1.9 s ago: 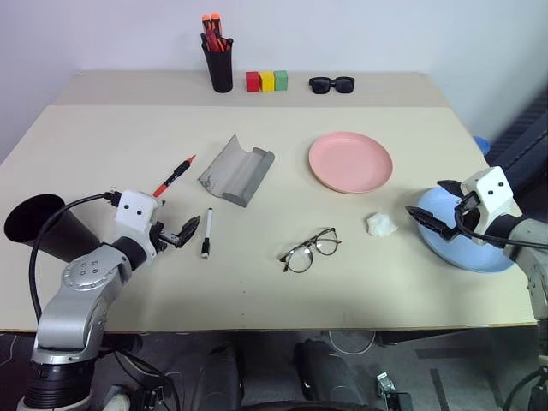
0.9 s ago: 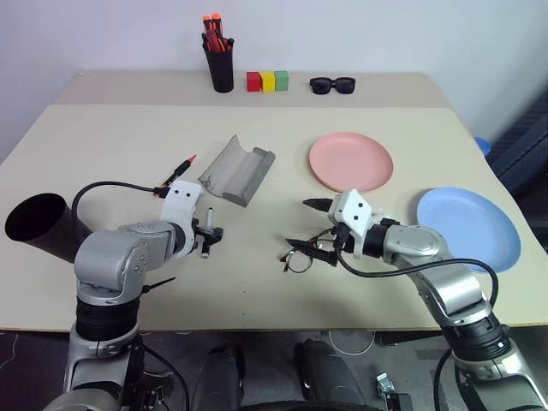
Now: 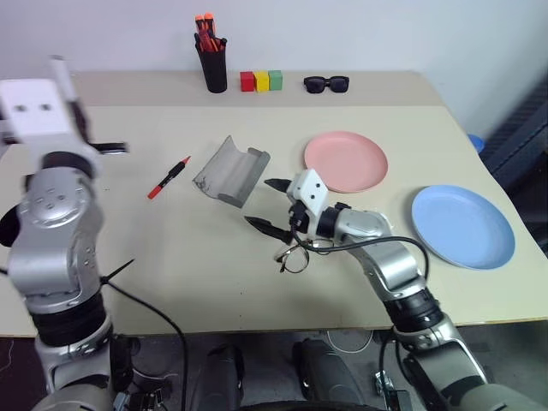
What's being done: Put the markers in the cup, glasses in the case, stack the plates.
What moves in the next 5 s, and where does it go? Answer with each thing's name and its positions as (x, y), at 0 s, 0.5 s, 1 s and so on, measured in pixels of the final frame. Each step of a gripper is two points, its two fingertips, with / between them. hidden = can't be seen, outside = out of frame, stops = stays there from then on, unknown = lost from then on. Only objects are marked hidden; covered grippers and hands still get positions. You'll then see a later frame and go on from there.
white marker with black cap: (73, 99) (38, 163) (55, 194) (68, 218) (68, 218) (68, 218) hidden (68, 218) stops
red and black marker: (173, 176) (175, 176) (177, 175) (179, 174) (179, 174) (154, 150) (93, 91) (31, 132) (5, 189) (5, 199) (25, 207)
black cup: (46, 231) (52, 227) (55, 225) stops
left gripper: (75, 99)/(68, 102) (22, 137)/(8, 145) (26, 155)/(4, 169) (39, 157)/(0, 178) (143, 170)/(111, 175) (160, 153)/(150, 152) (99, 98)/(91, 100) (31, 126)/(27, 132) (2, 177)/(0, 184) (2, 187)/(0, 194) (7, 180)/(0, 193)
right gripper: (244, 217)/(264, 181) (228, 215)/(249, 179) (221, 218)/(241, 181) (214, 219)/(235, 182) (217, 210)/(240, 177) (218, 208)/(241, 175) (215, 210)/(235, 175) (207, 223)/(225, 184) (201, 229)/(218, 189) stops

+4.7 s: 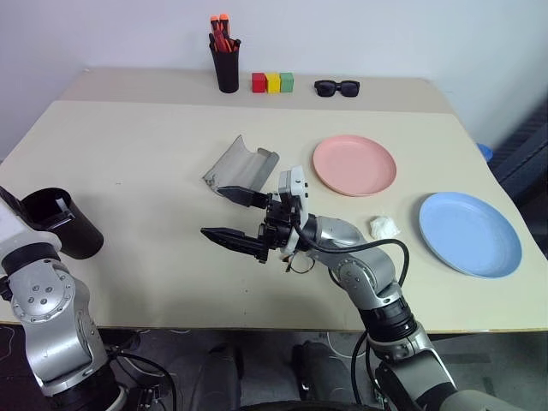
red and black marker: (5, 199) (38, 212) (70, 225) (64, 228) (63, 229) (64, 228) (63, 228) (51, 229) (42, 229) stops
left gripper: (2, 187)/(0, 193) (11, 176)/(0, 193) (21, 164)/(0, 193) outside (38, 266)/(3, 255) (58, 260)/(23, 247) (57, 251)/(46, 251) (45, 257)/(34, 255) (30, 265)/(21, 262) (41, 258)/(16, 249) (44, 245)/(17, 238)

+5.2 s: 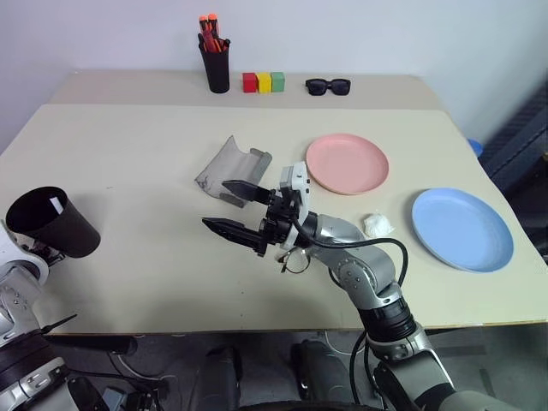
white marker with black cap: (67, 218) (65, 217) (65, 218) (67, 217) (73, 213) (73, 213) (73, 213) hidden (79, 210) (79, 210) hidden
red and black marker: (42, 229) hidden hidden (156, 149) (169, 220) (169, 221) (118, 167) (25, 113) (6, 159) (36, 180) (77, 196)
black cup: (53, 221) (52, 220) (52, 220) (54, 219) (59, 216) (59, 216) (59, 216) (62, 215) (67, 213) stops
left gripper: (45, 240)/(17, 233) (8, 244)/(4, 247) (75, 202)/(71, 203) (154, 173)/(144, 172) (173, 233)/(153, 232) (174, 215)/(154, 212) (119, 154)/(110, 155) (24, 101)/(18, 106) (2, 144)/(0, 150) (13, 150)/(0, 160) (55, 138)/(19, 158)
right gripper: (201, 219)/(222, 182) (203, 221)/(223, 184) (227, 209)/(246, 173) (251, 201)/(268, 164) (250, 215)/(265, 178) (237, 227)/(253, 188) (224, 231)/(241, 189) (198, 231)/(215, 186) (184, 227)/(201, 183) (186, 225)/(203, 182) (202, 221)/(221, 181)

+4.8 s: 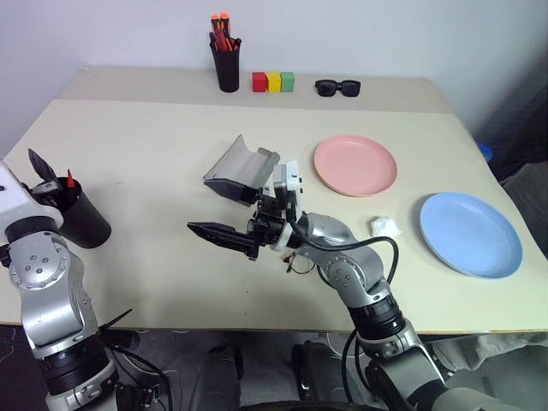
gray glasses case: (242, 172) (246, 173) (252, 173) (257, 174) (263, 186) (267, 199) (269, 207) stops
thin-framed eyeglasses: (313, 252) (313, 252) (313, 252) (313, 252) (313, 252) (313, 252) (314, 252) (315, 251) (313, 247) (295, 209) (275, 200)
left gripper: (28, 149)/(0, 169) (105, 150)/(75, 164) (188, 171)/(168, 175) (271, 192)/(261, 186) (266, 198)/(259, 186) (262, 203)/(255, 182) (252, 224)/(242, 198) (251, 268)/(238, 242) (247, 269)/(234, 245) (225, 254)/(209, 232) (219, 251)/(201, 230)
right gripper: (188, 224)/(204, 182) (230, 225)/(251, 187) (277, 231)/(300, 196) (324, 238)/(350, 205) (323, 242)/(344, 205) (322, 247)/(334, 205) (319, 254)/(320, 212) (319, 254)/(313, 223) (311, 241)/(311, 235) (296, 200)/(296, 196) (277, 196)/(279, 191)

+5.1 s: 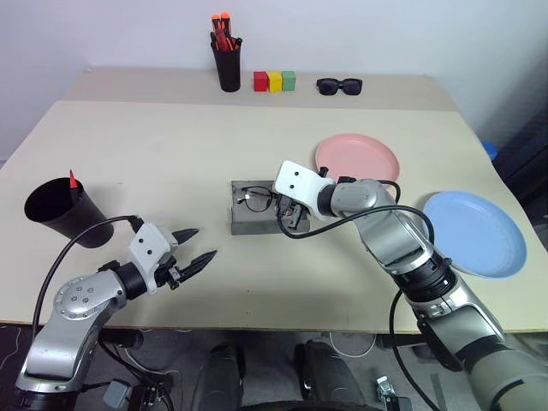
gray glasses case: (269, 207) (272, 207) (273, 207) (274, 207) (273, 209) (271, 216) (269, 226) stops
thin-framed eyeglasses: (271, 199) (277, 207) (275, 209) (277, 211) (277, 211) hidden hidden hidden hidden hidden hidden
pink plate: (356, 164) (356, 164) (356, 164) (356, 164) (356, 164) (356, 164) (356, 164) (357, 163) (396, 147) (451, 191) (473, 228)
left gripper: (218, 250)/(200, 229) (217, 245)/(198, 225) (218, 235)/(200, 217) (230, 201)/(217, 188) (255, 147)/(249, 143) (260, 186)/(256, 181) (259, 209)/(256, 204) (252, 211)/(249, 206) (248, 211)/(245, 208) (266, 213)/(263, 209) (273, 218)/(271, 213)
right gripper: (273, 195)/(276, 190) (279, 207)/(283, 200) (275, 211)/(285, 198) (284, 223)/(301, 202) (317, 241)/(335, 211) (320, 235)/(343, 207) (330, 217)/(350, 195) (343, 196)/(354, 183) (376, 183)/(382, 174) (431, 220)/(437, 205) (440, 242)/(447, 226)

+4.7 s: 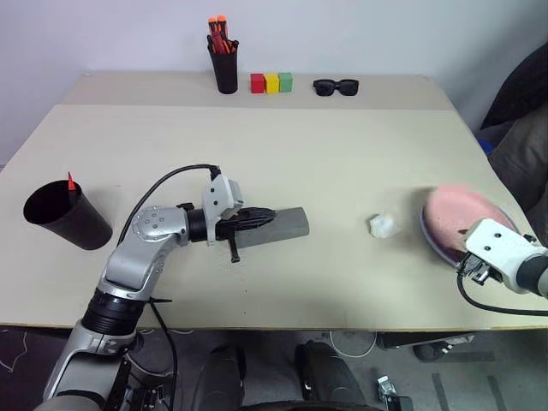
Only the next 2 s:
crumpled white tissue: (384, 226) (395, 224) (405, 221) (443, 219) (468, 219)
left gripper: (277, 215)/(274, 211) (271, 220)/(269, 215) (266, 224)/(263, 220) (262, 221)/(259, 217) (247, 208)/(243, 205)
right gripper: (454, 249)/(460, 230) (431, 237)/(438, 223) (407, 225)/(416, 215) (424, 215)/(440, 204) (444, 200)/(472, 185)

